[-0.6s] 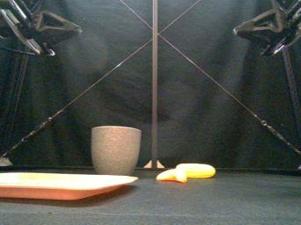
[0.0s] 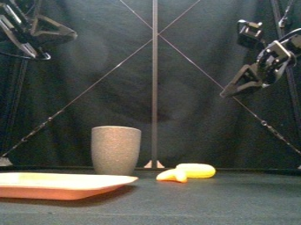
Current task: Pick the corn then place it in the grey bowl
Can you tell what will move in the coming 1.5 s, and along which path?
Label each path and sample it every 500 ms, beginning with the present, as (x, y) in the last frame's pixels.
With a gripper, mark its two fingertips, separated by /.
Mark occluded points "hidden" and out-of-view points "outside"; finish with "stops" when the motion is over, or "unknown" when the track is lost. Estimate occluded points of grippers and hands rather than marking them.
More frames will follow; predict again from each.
robot's right gripper: (223, 89)/(222, 90) (198, 113)/(196, 119) (192, 150)/(193, 151) (196, 159)/(196, 159)

